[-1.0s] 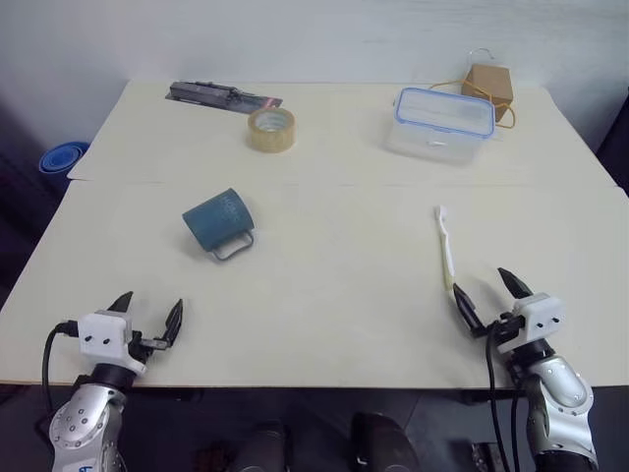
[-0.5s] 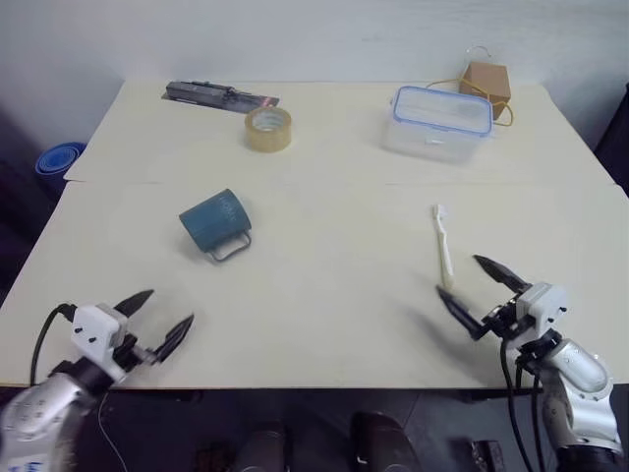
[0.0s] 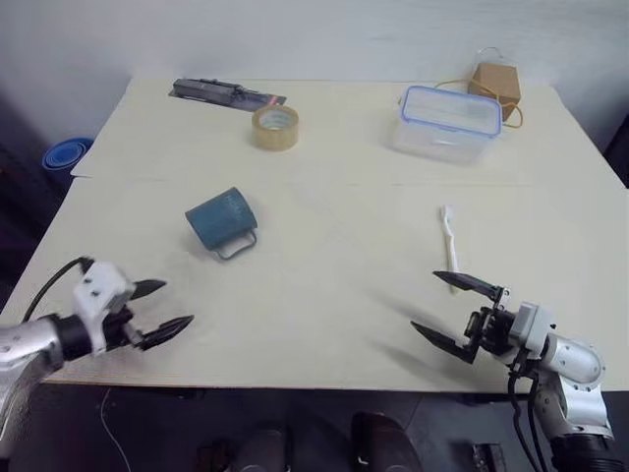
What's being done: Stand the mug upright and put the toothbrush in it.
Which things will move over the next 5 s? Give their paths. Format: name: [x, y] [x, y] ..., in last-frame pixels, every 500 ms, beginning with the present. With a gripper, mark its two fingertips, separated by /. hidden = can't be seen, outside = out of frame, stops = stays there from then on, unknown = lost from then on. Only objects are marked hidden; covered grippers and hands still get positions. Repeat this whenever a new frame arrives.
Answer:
teal mug: [220, 223] [220, 223] [276, 231] [332, 238] [360, 253] [345, 271] [318, 308] [312, 329] [303, 329] [295, 324] [306, 306]
left gripper: [166, 282]/[194, 316] [222, 239]/[249, 271] [283, 245]/[301, 267] [343, 252]/[353, 262] [354, 270]/[361, 292] [296, 271]/[306, 317] [248, 278]/[259, 324] [239, 277]/[246, 330] [241, 286]/[244, 340] [244, 301]/[244, 357] [249, 294]/[253, 349]
right gripper: [410, 322]/[432, 272] [416, 333]/[438, 286] [422, 332]/[448, 287] [428, 330]/[458, 287] [442, 327]/[476, 285] [471, 343]/[508, 304] [482, 351]/[515, 314] [453, 324]/[478, 283] [390, 374]/[381, 315] [350, 363]/[321, 316] [327, 338]/[326, 330]

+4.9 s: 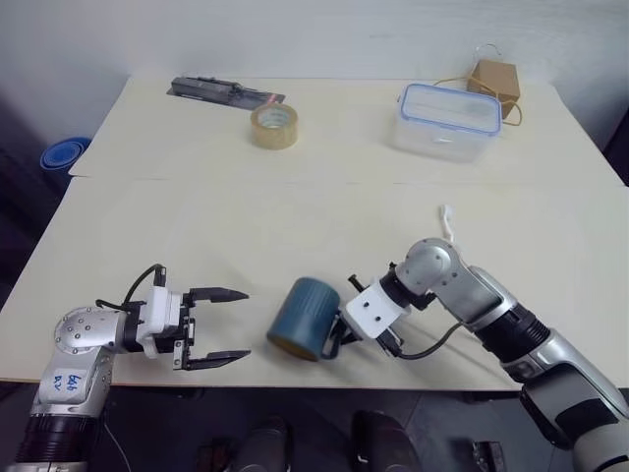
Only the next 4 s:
teal mug: [306, 319] [306, 256] [332, 241] [353, 240] stops
white toothbrush: [449, 247] [449, 247] [449, 247] [449, 247] [450, 247] [454, 247] [454, 244] [398, 119] [342, 210]
left gripper: [249, 296]/[252, 351] [251, 286]/[258, 339] [248, 267]/[261, 317] [241, 271]/[254, 321] [228, 280]/[243, 328] [243, 274]/[257, 325] [250, 270]/[265, 324] [245, 246]/[266, 294] [248, 234]/[273, 279]
right gripper: [330, 347]/[328, 338] [313, 304]/[316, 295] [320, 286]/[328, 275] [363, 305]/[378, 270] [483, 302]/[508, 271] [460, 274]/[474, 259] [449, 251]/[455, 246] [388, 149]/[398, 135] [359, 206]/[372, 170]

